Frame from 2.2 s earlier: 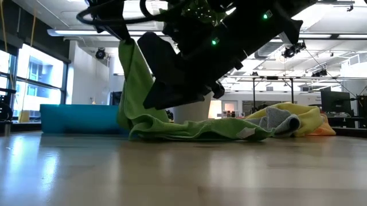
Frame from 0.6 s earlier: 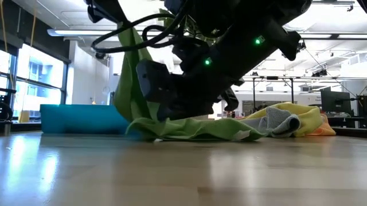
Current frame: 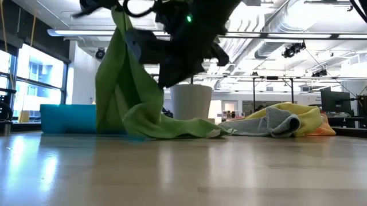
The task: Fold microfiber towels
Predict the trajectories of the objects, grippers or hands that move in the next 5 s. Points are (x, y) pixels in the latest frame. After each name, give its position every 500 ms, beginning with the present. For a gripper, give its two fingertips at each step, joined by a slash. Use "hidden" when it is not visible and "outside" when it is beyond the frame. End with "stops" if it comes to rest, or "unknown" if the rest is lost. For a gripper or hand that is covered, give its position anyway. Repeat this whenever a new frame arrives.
green microfiber towel: (143, 97) (130, 96) (130, 96) (136, 95) (138, 95) (139, 94) (142, 85) (134, 74) (136, 85) (146, 85) (157, 80)
robot's left gripper: (122, 11)/(122, 11) (117, 2)/(117, 2) (119, 4)/(119, 4) (129, 0)/(129, 0) outside (131, 2)/(131, 2) outside outside outside outside (77, 14)/(77, 14)
robot's right gripper: (161, 85)/(166, 84) (158, 83)/(167, 84) (207, 45)/(215, 47) (168, 49)/(174, 59) (134, 66)/(152, 77) (130, 80)/(148, 88) (138, 96)/(157, 102) (156, 98)/(171, 102) (168, 86)/(168, 87) (195, 30)/(195, 30) (203, 7)/(203, 7)

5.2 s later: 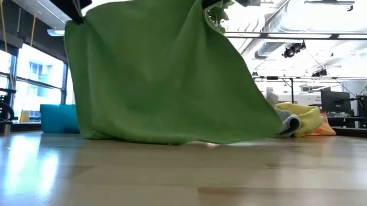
green microfiber towel: (162, 78) (162, 66) (159, 83) (165, 90) (183, 101) (194, 117) (197, 124) (201, 130) (201, 130) (200, 132) (197, 135)
robot's left gripper: (82, 24)/(82, 24) (101, 9)/(101, 9) (67, 45)/(67, 45) outside outside (29, 89)/(29, 89) (73, 94)/(73, 94) (107, 96)/(107, 96) (111, 104)/(111, 104) stops
robot's right gripper: (205, 7)/(205, 7) (215, 9)/(215, 9) (227, 41)/(227, 41) (264, 58)/(264, 58) outside outside (313, 107)/(313, 107) (288, 117)/(288, 117) (281, 120)/(280, 120) (299, 124)/(294, 126) (302, 127)/(299, 128)

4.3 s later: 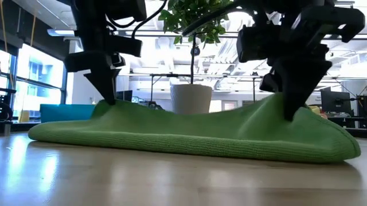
green microfiber towel: (201, 131) (198, 134) (196, 137) (196, 141) (193, 142) (184, 142) (176, 142) stops
robot's left gripper: (113, 104)/(113, 104) (113, 105)/(113, 105) (112, 105)/(112, 105) (99, 105)/(97, 108) (99, 120)/(90, 121) (70, 141)/(63, 143) (59, 130)/(49, 129) (62, 124)/(52, 123) stops
robot's right gripper: (288, 120)/(285, 121) (305, 126)/(301, 128) (291, 124)/(287, 126) (282, 99)/(282, 103) (253, 102)/(268, 111) (271, 136)/(286, 142) (243, 104)/(255, 110) (294, 113)/(316, 120) (296, 138)/(323, 143) (290, 145)/(315, 150) (282, 144)/(305, 150)

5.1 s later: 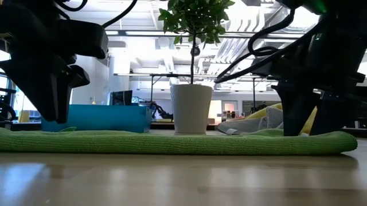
green microfiber towel: (174, 142) (190, 140) (224, 131) (229, 123) (205, 121) (187, 128) (168, 135) (164, 137) (164, 137) (164, 137) (153, 137)
robot's left gripper: (62, 123)/(53, 122) (65, 123)/(56, 122) (63, 123)/(57, 121) (67, 92)/(62, 85) (69, 45)/(63, 32) (67, 36)/(61, 23) (71, 38)/(65, 26) (71, 38)/(65, 26) (79, 71)/(79, 63) (84, 105)/(90, 95) (143, 72)/(141, 57)
robot's right gripper: (283, 148)/(303, 153) (296, 149)/(297, 149) (330, 95)/(330, 95) (264, 69)/(264, 69) (185, 87)/(185, 87) (151, 94)/(151, 94) (119, 69)/(135, 82) (182, 71)/(197, 82) (270, 102)/(277, 102) (244, 113)/(258, 126) (253, 114)/(268, 131)

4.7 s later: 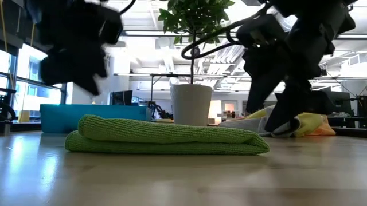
green microfiber towel: (164, 137) (146, 137) (128, 137) (114, 137) (114, 137) (114, 137) (118, 136) (123, 136) (140, 123) (156, 105) (146, 99)
robot's left gripper: (101, 94)/(107, 79) (143, 103)/(138, 98) (101, 144)/(97, 144) (72, 111)/(83, 102) (39, 137)/(59, 130) (45, 145)/(78, 133) (53, 153)/(85, 143) (88, 143)/(91, 142) (111, 104)/(111, 104) (154, 74)/(155, 74) (134, 83)/(134, 83)
robot's right gripper: (249, 113)/(266, 130) (255, 115)/(269, 131) (257, 117)/(271, 133) (247, 117)/(260, 131) (241, 116)/(251, 128) (242, 116)/(251, 129) (242, 116)/(251, 128) (241, 116)/(249, 128) (242, 118)/(250, 129) (240, 118)/(250, 129) (225, 118)/(238, 128)

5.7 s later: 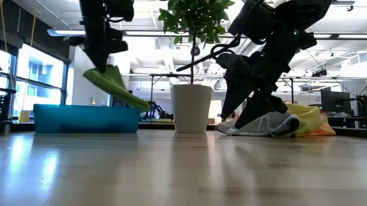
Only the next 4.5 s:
green microfiber towel: (114, 88) (82, 108) (82, 116) (81, 122) stops
robot's left gripper: (101, 72)/(101, 72) (73, 88)/(73, 88) (61, 94)/(65, 96) (66, 98)/(73, 100) (142, 57)/(147, 51) (161, 24)/(163, 14) (161, 23)/(164, 12) (160, 20)/(163, 9) (157, 9)/outside (157, 8)/outside
robot's right gripper: (222, 119)/(235, 127) (223, 119)/(235, 127) (222, 118)/(235, 127) (229, 90)/(239, 102) (287, 105)/(287, 107) (293, 121)/(289, 117) (290, 123)/(289, 119) (284, 106)/(284, 106) (276, 79)/(276, 80) (291, 122)/(290, 119)

